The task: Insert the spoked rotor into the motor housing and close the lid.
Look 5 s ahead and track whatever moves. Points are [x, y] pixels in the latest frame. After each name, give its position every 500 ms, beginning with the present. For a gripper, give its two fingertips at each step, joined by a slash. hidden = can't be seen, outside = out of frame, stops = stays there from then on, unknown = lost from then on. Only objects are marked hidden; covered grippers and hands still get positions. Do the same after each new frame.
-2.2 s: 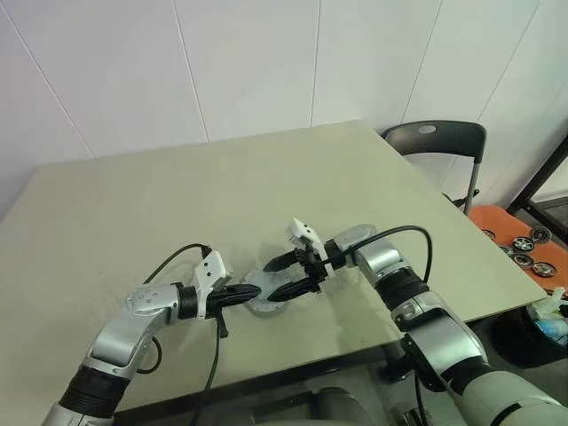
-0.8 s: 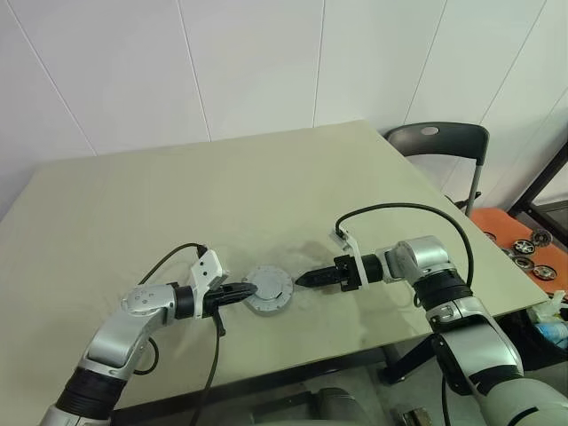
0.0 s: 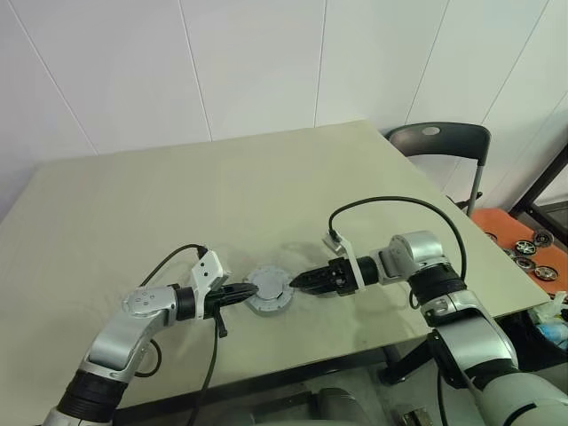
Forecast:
gray round motor housing: [269, 290] [269, 290] [265, 290] [264, 289] [263, 288] [261, 285] [257, 283] [254, 282] [248, 276] [242, 266] [239, 251]
gray round lid: [268, 285] [268, 285] [264, 285] [263, 284] [263, 282] [259, 280] [255, 279] [252, 279] [247, 274] [240, 263] [236, 248]
left gripper: [259, 288]/[256, 291] [262, 286]/[259, 290] [256, 295]/[253, 298] [253, 299]/[250, 302] [254, 296]/[251, 300] [255, 296]/[252, 299] [256, 298]/[252, 301] [255, 298]/[251, 301] [225, 264]/[221, 269] [186, 234]/[183, 241] [179, 241]/[176, 250]
right gripper: [288, 285]/[292, 286] [278, 277]/[282, 278] [277, 277]/[281, 278] [277, 286]/[281, 287] [273, 288]/[277, 289] [264, 282]/[270, 284] [263, 277]/[268, 279] [262, 274]/[266, 277] [257, 268]/[263, 272] [251, 254]/[258, 261] [247, 238]/[253, 248]

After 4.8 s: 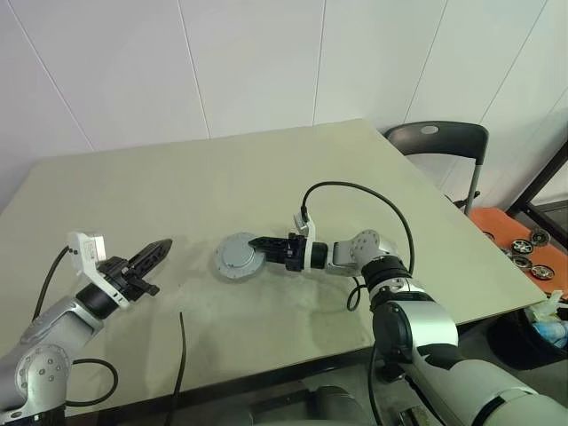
gray round motor housing: [240, 256] [239, 246] [239, 237] [240, 231] [242, 231] [243, 231] [243, 229] [246, 226] [255, 228] [240, 224] [186, 209]
gray round lid: [237, 253] [236, 242] [236, 232] [237, 226] [240, 225] [242, 225] [242, 225] [247, 223] [256, 227] [241, 223] [186, 205]
left gripper: [172, 239]/[169, 246] [190, 241]/[187, 250] [208, 239]/[205, 251] [224, 231]/[222, 245] [238, 226]/[234, 242] [240, 223]/[236, 238] [239, 223]/[236, 235] [241, 219]/[239, 231] [246, 219]/[244, 232] [231, 214]/[229, 227] [175, 199]/[174, 212]
right gripper: [248, 242]/[254, 251] [247, 232]/[253, 242] [247, 222]/[253, 233] [247, 216]/[253, 228] [250, 216]/[256, 227] [250, 215]/[257, 227] [250, 213]/[257, 225] [249, 210]/[256, 224] [243, 214]/[252, 230] stops

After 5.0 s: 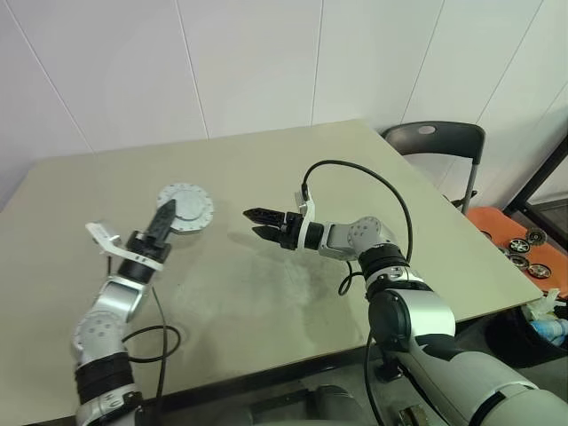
gray round motor housing: [186, 209] [126, 224] [80, 242] [69, 260] [69, 263] [71, 263] hidden hidden hidden hidden hidden
gray round lid: [186, 205] [127, 220] [81, 237] [67, 255] [65, 257] [66, 257] hidden hidden hidden hidden hidden
left gripper: [175, 199]/[174, 212] [118, 213]/[117, 225] [77, 231]/[75, 241] [82, 257]/[72, 262] [47, 265]/[38, 268] [91, 230]/[74, 221] [197, 234]/[183, 208] [240, 258]/[236, 225] [234, 249]/[228, 215] [238, 243]/[231, 210] [241, 245]/[233, 212]
right gripper: [242, 213]/[251, 228] [241, 214]/[249, 229] [239, 215]/[248, 231] [242, 214]/[251, 229] [236, 218]/[246, 232] [245, 217]/[251, 224] [269, 236]/[265, 218] [284, 255]/[274, 219] [288, 251]/[280, 218] stops

